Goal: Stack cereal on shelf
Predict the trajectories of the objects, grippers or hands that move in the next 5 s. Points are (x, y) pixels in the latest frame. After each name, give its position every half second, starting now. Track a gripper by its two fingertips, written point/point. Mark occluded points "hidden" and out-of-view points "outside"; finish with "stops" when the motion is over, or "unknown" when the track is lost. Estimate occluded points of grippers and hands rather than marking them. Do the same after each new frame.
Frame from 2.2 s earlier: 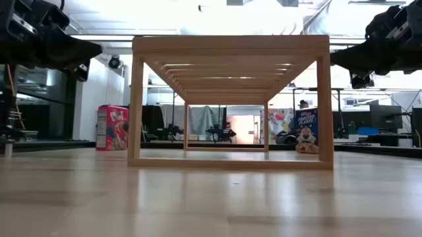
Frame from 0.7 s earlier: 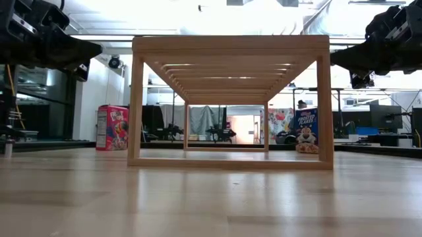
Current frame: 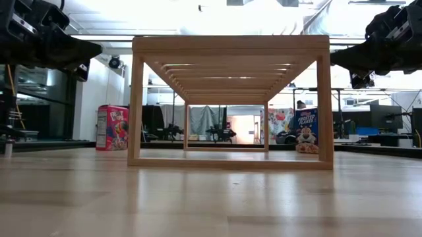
blue Frosted Flakes box: (310, 131) (310, 131) (310, 131) (310, 131) (310, 131) (310, 131) (310, 131) (310, 131) (310, 131) (309, 131) (306, 123)
robot's right gripper: (330, 57)/(330, 57) (330, 57)/(330, 57) (330, 57)/(330, 57) (329, 35)/(329, 35) (308, 18)/(307, 31) (298, 84)/(316, 85) (310, 107)/(328, 102) (306, 113)/(322, 110) (305, 115)/(321, 113) (308, 114)/(319, 113) (310, 114)/(316, 114)

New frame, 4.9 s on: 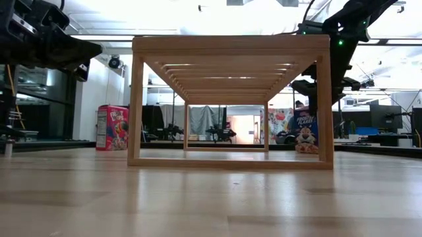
blue Frosted Flakes box: (309, 130) (296, 92) (284, 53) hidden hidden hidden hidden hidden hidden hidden hidden
robot's right gripper: (310, 114)/(317, 113) (304, 95)/(310, 97) (283, 34)/(288, 38) (262, 41)/(268, 43) (254, 51)/(261, 52) (254, 54)/(261, 56) (253, 53)/(261, 55) (249, 52)/(263, 56) (244, 50)/(258, 54) (242, 49)/(255, 54) (242, 48)/(255, 53)

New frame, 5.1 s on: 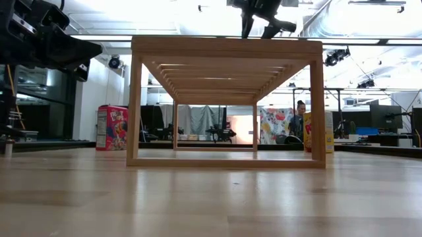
robot's right gripper: (243, 45)/(256, 50) (250, 40)/(262, 46) (294, 51)/(305, 53) (311, 88)/(323, 88) (310, 107)/(321, 105) (309, 111)/(320, 108) (312, 113)/(323, 110) (312, 112)/(324, 110) (313, 121)/(325, 119) (309, 121)/(320, 120) (312, 120)/(319, 119)

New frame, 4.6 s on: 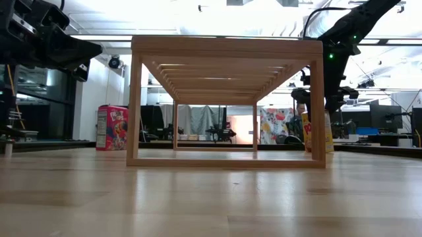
yellow cereal box: (317, 132) (320, 130) (326, 56) (295, 51) (265, 45) (257, 48) (253, 49) (254, 50) stops
robot's right gripper: (309, 121)/(320, 120) (314, 119)/(321, 118) (321, 42)/(328, 46) (279, 2)/(286, 9) (258, 25)/(267, 27) (256, 38)/(265, 39) (250, 36)/(259, 39) (251, 38)/(260, 40) (251, 38)/(260, 40) (248, 37)/(263, 41) (246, 36)/(260, 39)

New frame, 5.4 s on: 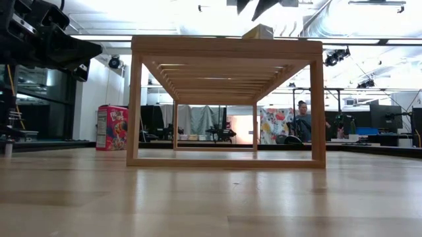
robot's left gripper: (102, 51)/(102, 51) (102, 51)/(102, 51) (102, 51)/(102, 51) (102, 51)/(102, 51) (102, 51)/(102, 51) (102, 51)/(102, 51) (102, 51)/(102, 51) (102, 48)/(102, 48) (104, 44)/(104, 44) (114, 44)/(115, 41) (110, 75)/(124, 76)
robot's right gripper: (239, 15)/(252, 20) (271, 4)/(277, 7) (304, 48)/(304, 48) (277, 70)/(277, 70) (273, 68)/(273, 68) (272, 67)/(272, 67) (287, 66)/(287, 66) (305, 75)/(305, 75) (299, 17)/(299, 17) (298, 24)/(298, 24) (298, 24)/(298, 24)

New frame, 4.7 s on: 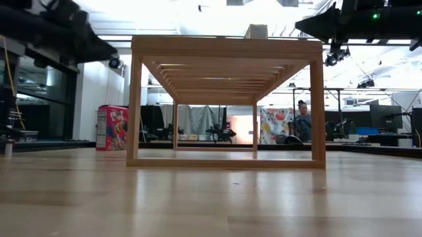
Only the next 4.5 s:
red Froot Loops box: (113, 128) (113, 128) (113, 128) (113, 128) (113, 128) (114, 123) (123, 95) (156, 37) (208, 9) (261, 12)
robot's left gripper: (112, 59)/(118, 54) (109, 82)/(126, 82) (109, 100)/(126, 101) (111, 109)/(125, 108) (106, 119)/(120, 119) (108, 118)/(117, 118) (111, 90)/(118, 89) (148, 26)/(152, 19) outside (259, 7)/(262, 0)

